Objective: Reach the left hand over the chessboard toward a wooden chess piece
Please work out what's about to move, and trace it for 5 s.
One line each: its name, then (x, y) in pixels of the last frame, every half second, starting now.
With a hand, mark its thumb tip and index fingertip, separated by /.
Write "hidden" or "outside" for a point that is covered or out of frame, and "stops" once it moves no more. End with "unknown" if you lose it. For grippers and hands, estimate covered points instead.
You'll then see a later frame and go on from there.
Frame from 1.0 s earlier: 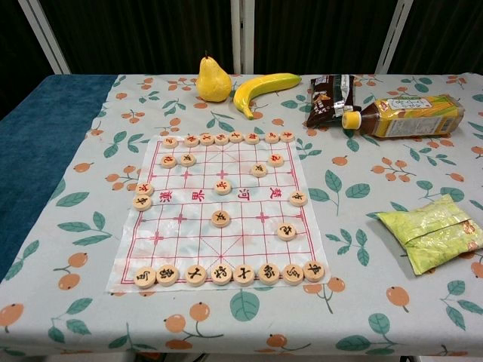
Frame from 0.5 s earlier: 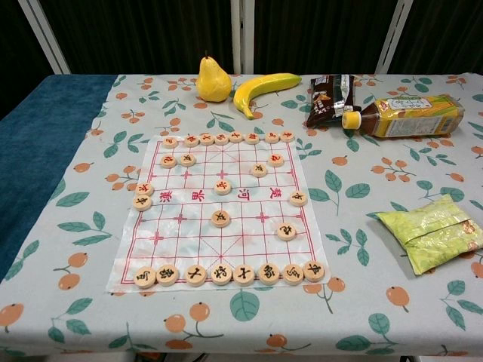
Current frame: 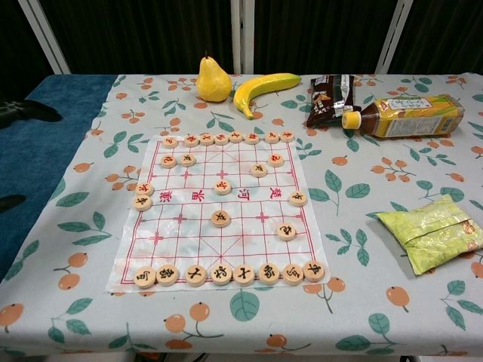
round wooden chess piece with black character: (142, 203) (142, 203) (142, 203) (142, 203) (142, 203) (142, 203) (141, 203) (137, 205) (145, 191) (184, 185) (202, 194)
silver and black robot hand: (25, 198)/(61, 118) (84, 215)/(125, 156) (112, 218)/(154, 179) (114, 211)/(148, 186) (121, 210)/(152, 191) (128, 211)/(155, 195) (131, 211)/(152, 199) (131, 213)/(148, 201) (137, 199)/(155, 186) (177, 193)/(194, 179) (196, 201)/(212, 188)

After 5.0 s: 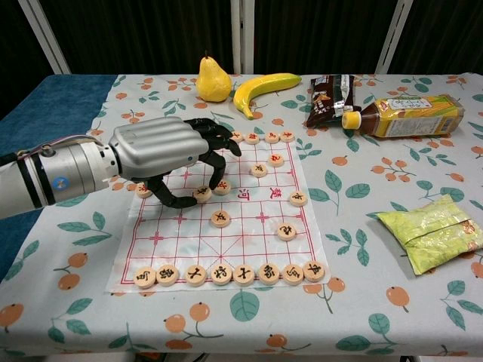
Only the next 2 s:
silver and black robot hand: (196, 201)/(212, 188) (195, 205)/(211, 192) (192, 208)/(213, 194) (173, 199)/(208, 170) (149, 185)/(194, 138)

